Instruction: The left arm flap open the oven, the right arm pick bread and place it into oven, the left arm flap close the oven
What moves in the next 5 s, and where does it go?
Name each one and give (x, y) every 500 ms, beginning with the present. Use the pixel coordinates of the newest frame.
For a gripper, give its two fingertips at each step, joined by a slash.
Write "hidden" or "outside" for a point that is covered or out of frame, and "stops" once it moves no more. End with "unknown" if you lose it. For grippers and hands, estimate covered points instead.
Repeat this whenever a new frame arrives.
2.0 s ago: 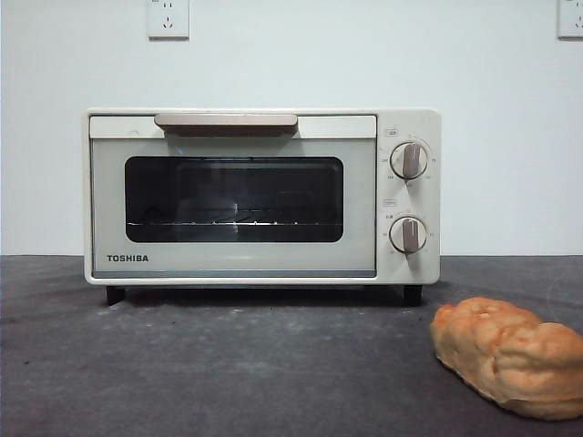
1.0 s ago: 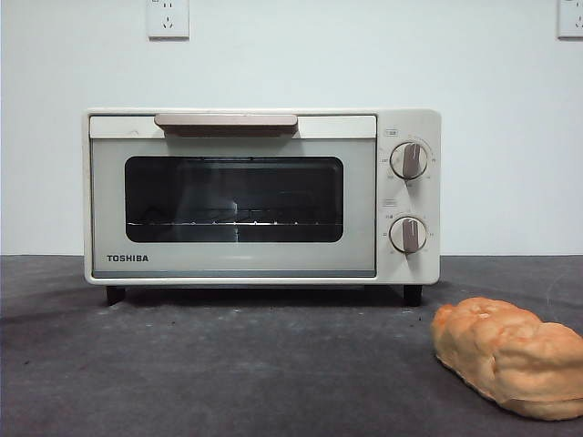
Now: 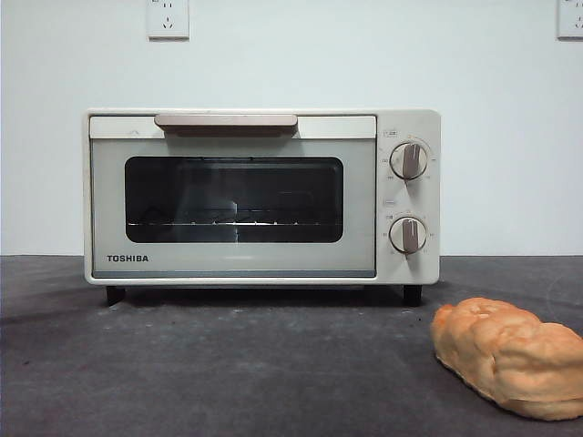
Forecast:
golden bread loaf: (512, 358) (512, 358) (512, 358) (514, 358) (510, 280) (520, 143) (539, 61) (544, 59) (545, 59) (544, 60) (511, 77)
toaster oven door with window: (233, 196) (233, 196) (233, 196) (233, 196) (233, 196) (233, 196) (233, 196) (233, 196) (223, 202) (213, 276) (210, 309)
left gripper: outside outside outside outside outside (134, 22)/(139, 17) (207, 92)/(213, 86) (221, 112)/(228, 107) (237, 147)/(245, 141) (207, 186)/(217, 181) (149, 115)/(160, 109)
right gripper: outside (461, 81)/(538, 117) (464, 257)/(541, 277) (466, 328)/(519, 324) (458, 279)/(501, 265) (470, 145)/(511, 134) (500, 64)/(538, 55) (513, 65)/(550, 56) (516, 65)/(552, 56) (513, 66)/(550, 58) (457, 78)/(509, 70)

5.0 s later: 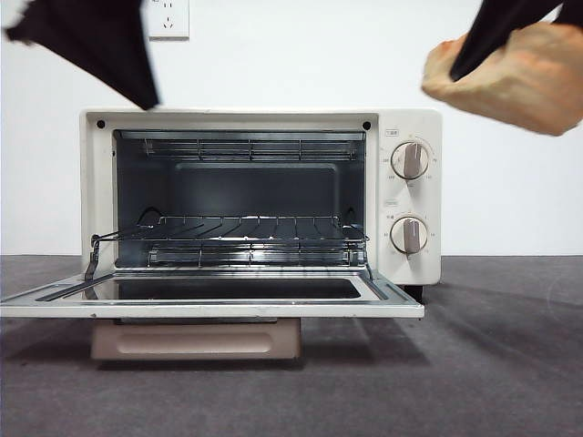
golden bread loaf: (509, 78) (320, 112) (256, 184) (258, 205) (258, 211) stops
right gripper: (454, 78)/(507, 71) (283, 102)/(331, 106) (242, 167)/(283, 182) (237, 187)/(289, 207) (224, 161)/(296, 186) (240, 87)/(316, 113) (286, 15)/(364, 35) (407, 44)/(427, 54) (436, 27)/(442, 36) (446, 26)/(452, 35) (453, 31)/(459, 41)

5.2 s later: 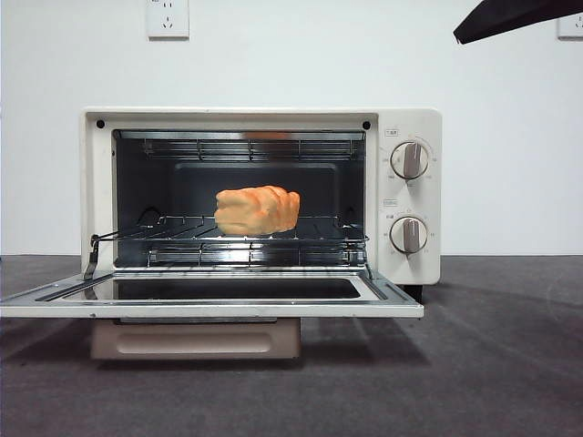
golden bread loaf: (258, 211) (258, 211) (261, 206) (263, 194) (266, 201) stops
toaster oven door with window: (210, 309) (210, 309) (212, 289) (222, 216) (233, 196) stops
left gripper: outside (16, 322)/(24, 314) (41, 318)/(49, 309) (74, 250)/(79, 241) (92, 181)/(95, 173) (67, 82)/(71, 72) outside outside outside outside outside
right gripper: (455, 33)/(461, 43) (454, 32)/(461, 42) (455, 33)/(461, 43) (455, 33)/(461, 43) (455, 34)/(461, 44) (455, 29)/(461, 39) (452, 22)/(458, 32) (451, 18)/(458, 28) (446, 10)/(453, 20) (440, 3)/(447, 12) (440, 3)/(447, 12)

